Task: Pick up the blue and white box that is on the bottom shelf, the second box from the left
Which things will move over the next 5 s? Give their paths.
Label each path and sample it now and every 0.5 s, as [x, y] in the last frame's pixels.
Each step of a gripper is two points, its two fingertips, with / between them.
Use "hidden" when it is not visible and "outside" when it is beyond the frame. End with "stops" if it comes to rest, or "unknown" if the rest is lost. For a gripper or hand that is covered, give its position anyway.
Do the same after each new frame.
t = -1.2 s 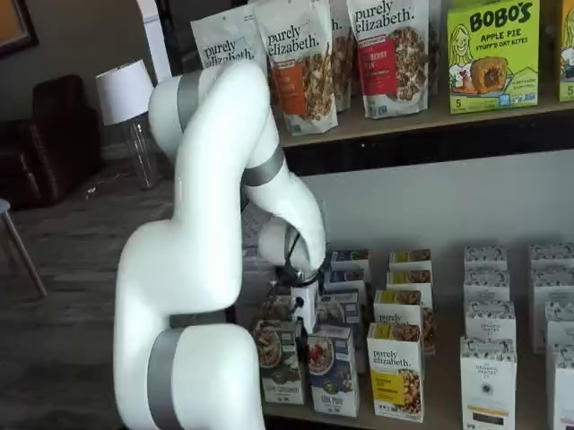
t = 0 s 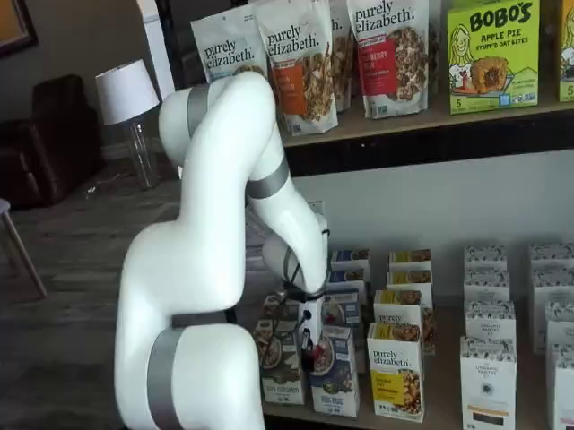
gripper: [309, 367]/[316, 337] [311, 358]/[318, 329] [315, 350]/[322, 322] [320, 346]/[326, 319] [325, 345]/[331, 319] [327, 350]/[333, 325] [327, 354]/[333, 329] [327, 354]/[332, 333] [328, 353]/[332, 335] stops

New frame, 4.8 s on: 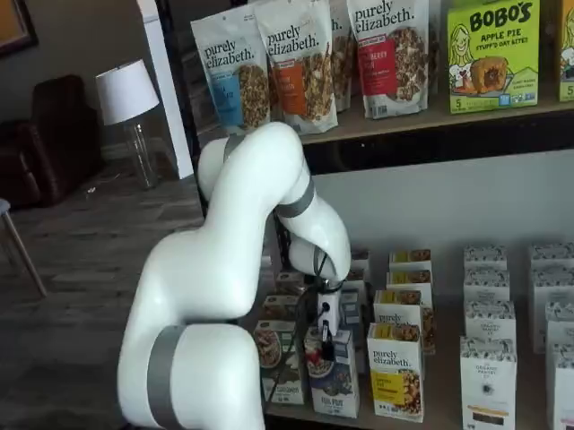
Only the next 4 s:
blue and white Flax Plus box: [333, 372] [332, 373] [328, 377] [322, 383] [315, 388] [307, 386] [300, 383] [295, 377] [291, 371]
gripper: [328, 353]/[332, 337] [328, 353]/[331, 340] [324, 357]/[327, 343] [319, 364]/[322, 350] [311, 367]/[315, 353] [301, 366]/[305, 351] [293, 362]/[298, 347] [287, 355]/[292, 339] [282, 346]/[288, 330]

